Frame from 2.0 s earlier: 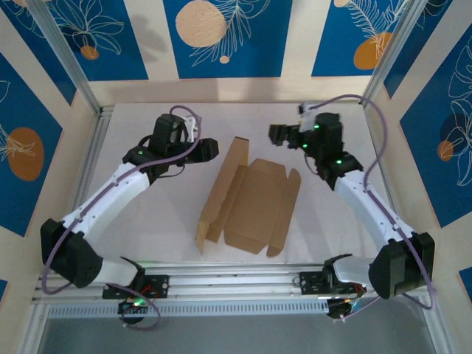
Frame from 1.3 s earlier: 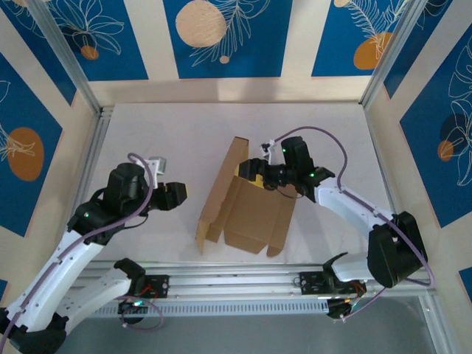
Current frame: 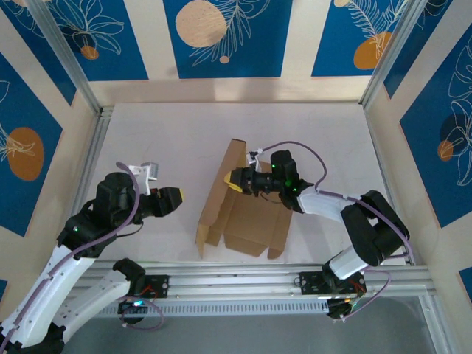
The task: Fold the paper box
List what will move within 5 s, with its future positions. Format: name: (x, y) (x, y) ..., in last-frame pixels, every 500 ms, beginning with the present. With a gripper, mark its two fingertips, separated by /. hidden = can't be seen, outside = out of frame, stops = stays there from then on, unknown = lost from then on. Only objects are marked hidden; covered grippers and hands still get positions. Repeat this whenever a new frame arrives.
brown cardboard box: (246, 202) (246, 199) (244, 195) (242, 192) (242, 192) (241, 191) (240, 189) (245, 188) (251, 187) stops
robot's left gripper: (174, 193)/(183, 192) (176, 192)/(186, 191) (185, 176)/(199, 170) (192, 161)/(209, 152) (194, 169)/(209, 160) (204, 168)/(215, 159) (208, 160)/(210, 158) (188, 159)/(202, 153) (183, 187)/(196, 182) (193, 188)/(204, 184) (192, 187)/(202, 180)
robot's right gripper: (225, 179)/(227, 181) (225, 178)/(225, 178) (236, 161)/(237, 162) (236, 157)/(236, 158) (236, 157)/(236, 158) (233, 157)/(233, 157) (234, 155)/(234, 155) (239, 152)/(239, 153) (247, 151)/(247, 151) stops

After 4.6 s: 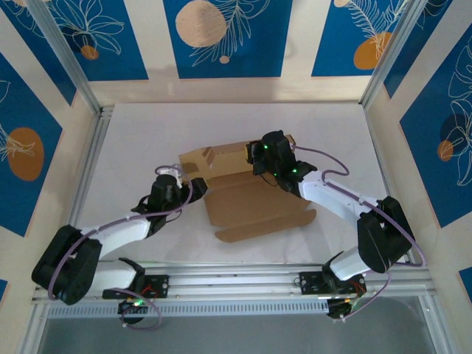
robot's left gripper: (193, 187)/(205, 182) (192, 187)/(202, 180) (196, 185)/(203, 178) (188, 171)/(198, 164) (183, 174)/(193, 168) (179, 175)/(189, 170) (176, 180)/(186, 174) (181, 182)/(192, 177) (183, 181)/(193, 175) (185, 185)/(194, 179) (181, 181)/(190, 174)
robot's right gripper: (247, 148)/(247, 148) (245, 149)/(245, 149) (244, 148)/(244, 149) (248, 152)/(249, 163) (228, 157)/(244, 161) (228, 160)/(240, 134) (241, 166)/(244, 140) (240, 161)/(242, 146) (238, 164)/(243, 142) (237, 142)/(250, 128) (232, 166)/(233, 148)

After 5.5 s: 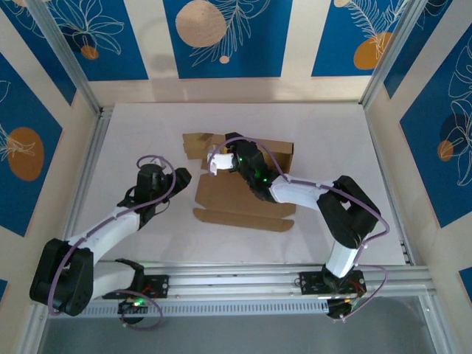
brown cardboard box: (243, 181) (243, 179) (237, 174) (232, 177) (227, 180) (227, 183) (223, 182) (223, 181) (222, 181) (219, 184) (218, 187)
robot's left gripper: (179, 180)/(188, 173) (178, 180)/(187, 173) (187, 172)/(197, 166) (189, 162)/(199, 157) (190, 161)/(199, 158) (175, 163)/(189, 158) (179, 169)/(192, 164) (181, 162)/(193, 158) (187, 158)/(192, 157) (194, 162)/(204, 164) (187, 158)/(204, 161)
robot's right gripper: (227, 147)/(227, 136) (239, 141)/(239, 134) (237, 135)/(238, 134) (233, 136)/(233, 136) (228, 141)/(228, 141) (227, 142)/(227, 142) (224, 144)/(224, 144) (223, 145)/(223, 144) (220, 147)/(220, 146) (217, 149)/(217, 148) (220, 145)/(220, 144)

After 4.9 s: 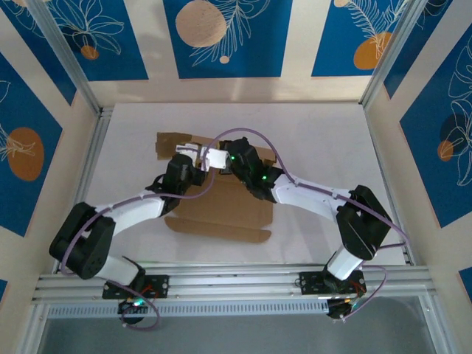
brown cardboard box: (218, 187) (223, 187) (235, 190) (234, 190) (233, 190) (232, 193) (240, 201) (243, 203) (242, 199) (239, 196) (238, 196)
robot's left gripper: (188, 160)/(204, 163) (186, 156)/(204, 160) (143, 137)/(162, 134) (151, 160)/(164, 155) (171, 166)/(181, 161) (187, 160)/(193, 155) (187, 166)/(198, 163) (185, 166)/(200, 169) (189, 163)/(205, 170) (199, 164)/(213, 173) (197, 157)/(211, 167)
robot's right gripper: (219, 146)/(219, 145) (220, 145)/(221, 144) (225, 149)/(225, 149) (224, 149)/(224, 148) (225, 149)/(225, 148) (223, 150)/(223, 150) (225, 155)/(225, 154) (225, 158)/(225, 157) (227, 156)/(227, 155) (226, 153)/(226, 152) (223, 157)/(224, 156)

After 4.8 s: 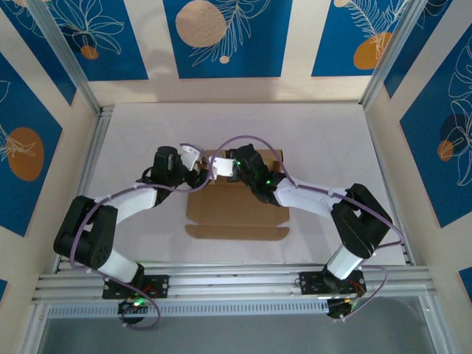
brown cardboard box: (238, 195) (238, 198) (241, 192) (239, 192) (236, 187) (233, 187) (233, 188) stops
robot's left gripper: (198, 161)/(212, 170) (197, 162)/(211, 171) (199, 159)/(212, 169) (200, 159)/(212, 169) (190, 150)/(205, 163) (161, 135)/(180, 142) (154, 145)/(168, 146) (169, 157)/(181, 159) (173, 164)/(187, 168) (176, 165)/(193, 173) (185, 160)/(202, 169)
robot's right gripper: (225, 155)/(225, 155) (224, 155)/(224, 154) (231, 149)/(231, 148) (228, 149)/(228, 149) (227, 145)/(227, 144) (226, 147)/(227, 146) (222, 151)/(222, 151) (219, 152)/(219, 152) stops

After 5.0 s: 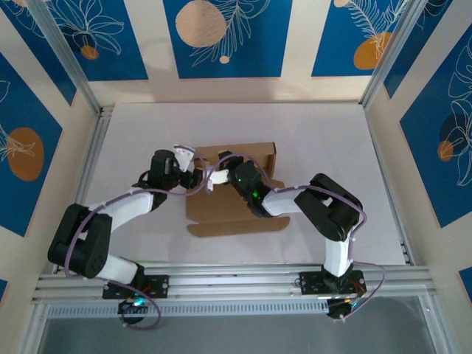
brown cardboard box: (235, 190) (237, 191) (232, 198) (234, 203) (235, 199) (232, 196) stops
robot's left gripper: (185, 160)/(202, 169) (195, 161)/(201, 164) (198, 157)/(201, 158) (211, 157)/(213, 158) (217, 153)/(219, 154) (216, 149)/(218, 150) (215, 154)/(220, 156) (217, 154)/(218, 154) (213, 152)/(220, 154) (207, 150)/(224, 155) (189, 147)/(206, 149)
robot's right gripper: (219, 154)/(219, 153) (220, 154)/(220, 154) (219, 166)/(224, 149) (250, 120)/(264, 111) (238, 149)/(246, 154) (230, 149)/(237, 154) (228, 152)/(234, 158) (229, 150)/(234, 155) (234, 148)/(241, 156) (261, 121)/(272, 126) (247, 157)/(252, 158)

